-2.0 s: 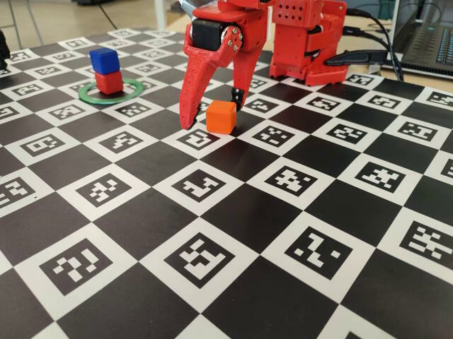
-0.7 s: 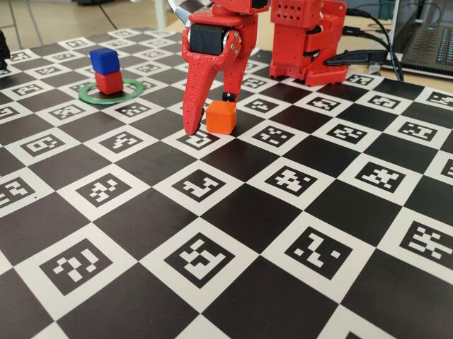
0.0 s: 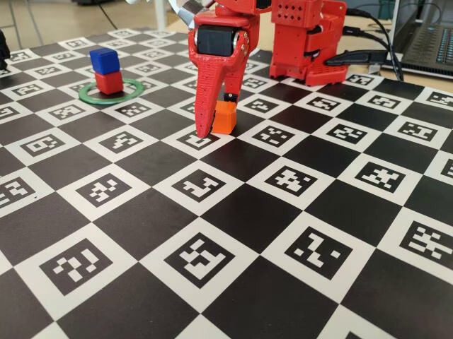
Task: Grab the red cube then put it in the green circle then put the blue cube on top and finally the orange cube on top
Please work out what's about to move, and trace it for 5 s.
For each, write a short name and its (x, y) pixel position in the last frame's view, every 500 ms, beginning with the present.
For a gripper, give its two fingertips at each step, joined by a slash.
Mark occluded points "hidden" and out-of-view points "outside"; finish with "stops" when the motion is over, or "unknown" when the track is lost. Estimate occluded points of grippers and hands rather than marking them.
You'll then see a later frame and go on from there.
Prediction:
orange cube: (221, 117) (221, 117) (221, 117) (222, 105) (208, 54) (176, 0) (127, 1) (97, 2) (89, 7) (95, 18) (101, 29)
red robot gripper: (202, 136)/(229, 114) (210, 138)/(229, 115) (214, 130)/(228, 116) (216, 119)/(229, 105) (201, 68)/(215, 55) (177, 9)/(194, 1) outside outside (73, 13)/(103, 9) (79, 26)/(108, 20) (85, 38)/(114, 32)

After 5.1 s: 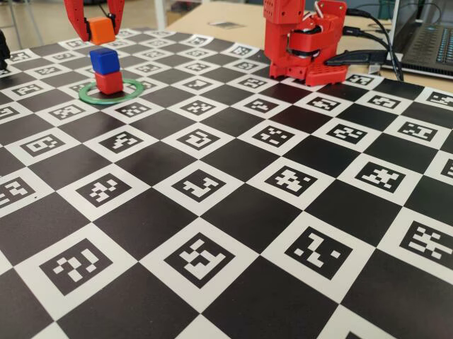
red robot gripper: (86, 40)/(115, 34) (86, 42)/(114, 36) (85, 44)/(114, 37) (82, 45)/(114, 39) (76, 47)/(115, 40) (69, 49)/(115, 42) (64, 49)/(119, 42) (59, 32)/(118, 28) outside outside outside

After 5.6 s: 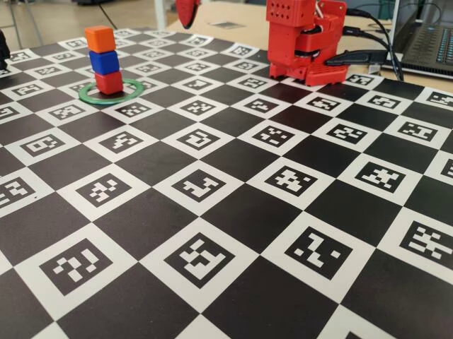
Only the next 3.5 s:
red robot gripper: (187, 28)/(197, 5) (204, 45)/(209, 30) (220, 63)/(220, 56) (237, 81)/(232, 81) (243, 88)/(238, 88) (250, 94)/(244, 95) (247, 93)/(241, 95) (245, 93)/(239, 94)

